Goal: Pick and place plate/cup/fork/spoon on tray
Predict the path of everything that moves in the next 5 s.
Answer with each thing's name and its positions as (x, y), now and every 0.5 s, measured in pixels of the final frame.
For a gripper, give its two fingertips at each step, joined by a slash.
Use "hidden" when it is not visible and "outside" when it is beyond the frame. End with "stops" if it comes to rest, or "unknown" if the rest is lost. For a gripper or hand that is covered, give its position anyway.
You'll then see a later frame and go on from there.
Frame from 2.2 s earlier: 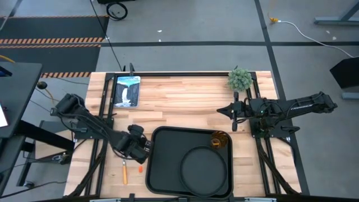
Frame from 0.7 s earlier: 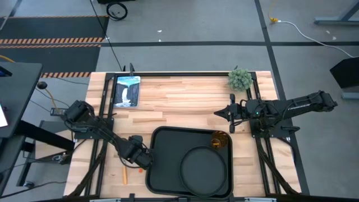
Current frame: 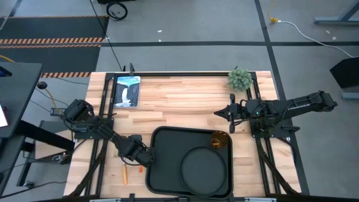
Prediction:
fork with orange handle: (141, 157) (141, 157) (141, 153) (154, 158) (167, 162) (170, 162) stops
robot's left gripper: (138, 155)/(143, 155) (141, 155)/(141, 155) (141, 150)/(141, 150) (156, 151)/(156, 151) (169, 156)/(169, 156) (172, 159)/(173, 159) (172, 159)/(172, 159) (171, 158)/(173, 159) (149, 161)/(150, 162) (122, 163)/(122, 163) (119, 169)/(120, 169)

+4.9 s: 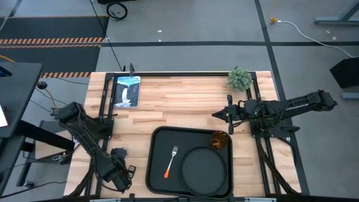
spoon with light orange handle: (124, 166) (124, 166) (124, 166) (125, 166) (130, 163) (143, 157) (156, 157) (162, 160) stops
robot's left gripper: (119, 168)/(119, 168) (121, 166)/(125, 167) (122, 166)/(128, 167) (126, 166)/(130, 167) (130, 162)/(132, 163) (143, 159)/(145, 160) (160, 154)/(161, 155) (162, 162)/(164, 162) (161, 161)/(165, 162) (172, 148)/(175, 151) (184, 146)/(186, 147)

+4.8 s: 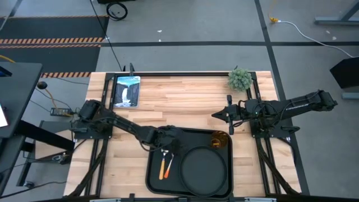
robot's left gripper: (180, 143)/(183, 145) (182, 149)/(184, 150) (179, 147)/(180, 148) (178, 146)/(179, 147) (191, 130)/(191, 132) (184, 104)/(184, 104) (177, 112)/(177, 112) (176, 131)/(176, 132) (173, 134)/(173, 134) (164, 133)/(164, 134) (147, 136)/(146, 136)
robot's right gripper: (212, 116)/(212, 115) (212, 115)/(212, 115) (212, 115)/(212, 115) (212, 115)/(212, 115) (219, 111)/(219, 111) (227, 100)/(227, 100) (227, 105)/(227, 105) stops

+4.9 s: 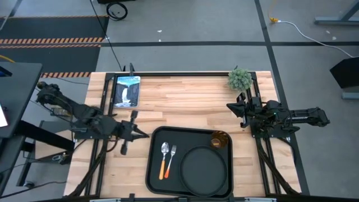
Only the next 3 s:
robot's left gripper: (150, 136)/(150, 136) (136, 134)/(136, 134) (135, 128)/(135, 129) (137, 127)/(137, 127) stops

